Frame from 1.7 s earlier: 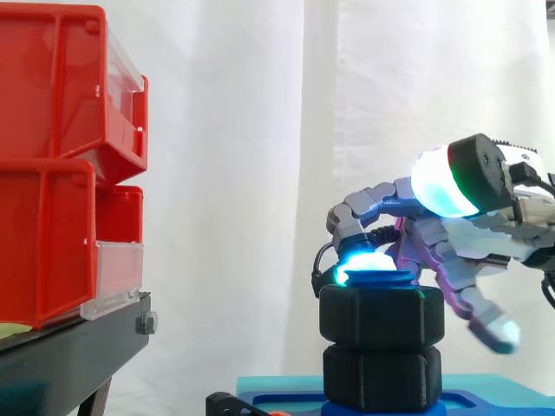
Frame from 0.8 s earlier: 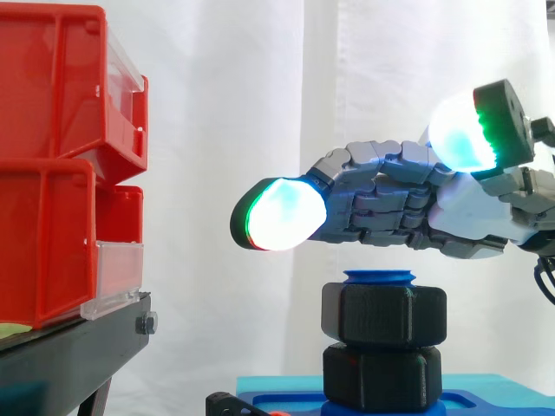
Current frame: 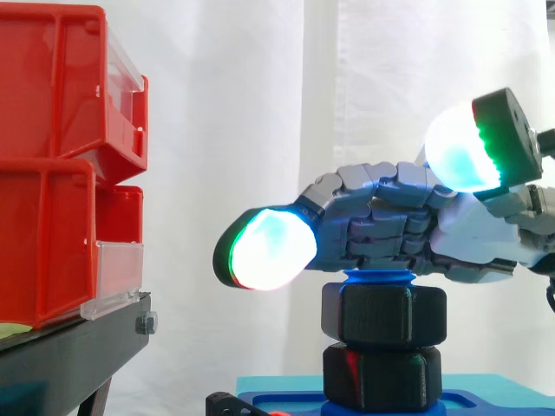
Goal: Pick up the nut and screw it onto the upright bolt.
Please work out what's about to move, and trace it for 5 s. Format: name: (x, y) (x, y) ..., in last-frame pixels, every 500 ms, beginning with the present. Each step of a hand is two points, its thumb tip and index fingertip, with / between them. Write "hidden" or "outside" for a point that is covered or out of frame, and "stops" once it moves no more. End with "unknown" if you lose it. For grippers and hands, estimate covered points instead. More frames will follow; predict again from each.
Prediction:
robot hand with glowing fingertips: (431, 151)/(245, 269) (438, 157)/(265, 284) (439, 168)/(293, 295) (431, 185)/(331, 300) (425, 199)/(362, 304) (425, 192)/(349, 299) (423, 169)/(308, 271) (440, 157)/(273, 242) (454, 185)/(273, 278) (456, 208)/(283, 306) (456, 210)/(301, 313)

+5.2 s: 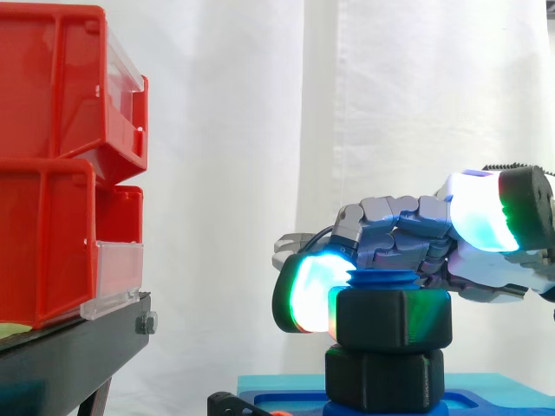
black hex nut: (390, 320) (384, 321) (379, 322) stops
robot hand with glowing fingertips: (456, 211)/(308, 315) (448, 214)/(347, 319) (439, 216)/(372, 321) (417, 183)/(304, 278) (430, 194)/(283, 297) (436, 201)/(282, 308) (437, 205)/(283, 313) (438, 212)/(289, 320) (441, 223)/(302, 328) (437, 235)/(338, 328) (433, 247)/(375, 329)

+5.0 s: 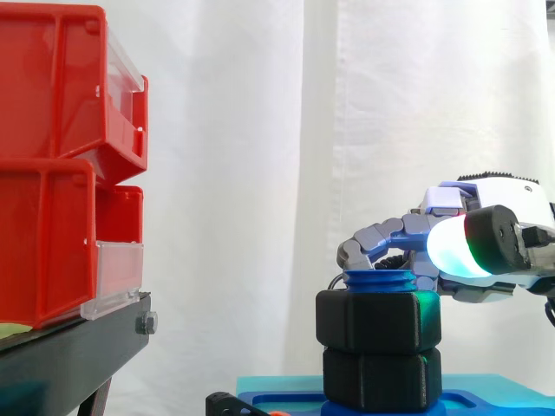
robot hand with glowing fingertips: (433, 247)/(375, 329) (434, 217)/(322, 309) (436, 192)/(281, 294) (437, 189)/(292, 306) (438, 185)/(302, 318) (431, 191)/(332, 324) (430, 191)/(356, 321) (428, 185)/(354, 322) (414, 159)/(280, 270) (417, 141)/(254, 244) (429, 149)/(254, 259)

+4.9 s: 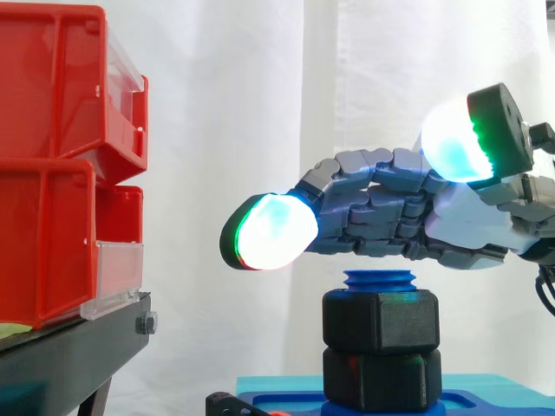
robot hand with glowing fingertips: (428, 142)/(251, 251) (437, 178)/(266, 292) (436, 182)/(288, 305) (430, 192)/(319, 317) (417, 200)/(345, 323) (424, 188)/(278, 274) (454, 106)/(319, 213) (493, 93)/(384, 189) (532, 81)/(450, 165) (553, 97)/(500, 175) (553, 156)/(527, 237)

